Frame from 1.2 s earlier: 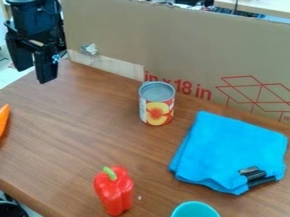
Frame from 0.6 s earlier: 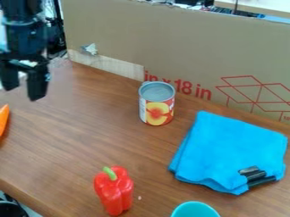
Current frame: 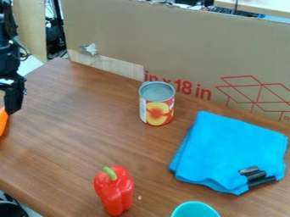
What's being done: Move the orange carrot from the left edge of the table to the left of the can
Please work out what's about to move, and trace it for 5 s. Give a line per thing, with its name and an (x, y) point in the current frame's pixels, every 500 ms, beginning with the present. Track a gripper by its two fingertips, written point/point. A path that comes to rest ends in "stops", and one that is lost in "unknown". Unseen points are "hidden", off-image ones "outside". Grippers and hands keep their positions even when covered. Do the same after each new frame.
orange toy carrot: (0, 124) (0, 124) (0, 125) (0, 125) (0, 125) (5, 118) (27, 103) (49, 91) (54, 86) stops
black robot gripper: (0, 103)/(14, 112) (0, 110)/(17, 118) (0, 114)/(15, 122) (0, 118)/(12, 125) (0, 122)/(9, 128) (2, 114)/(16, 118) (21, 98)/(41, 98) (41, 89)/(59, 87) (45, 87)/(63, 83) (46, 89)/(66, 84) (47, 91)/(70, 85)

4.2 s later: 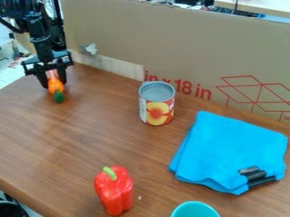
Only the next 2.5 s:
black robot gripper: (46, 88)/(64, 84) (46, 90)/(67, 85) (47, 91)/(71, 85) (46, 89)/(72, 83) (44, 84)/(71, 78) (43, 80)/(70, 74)

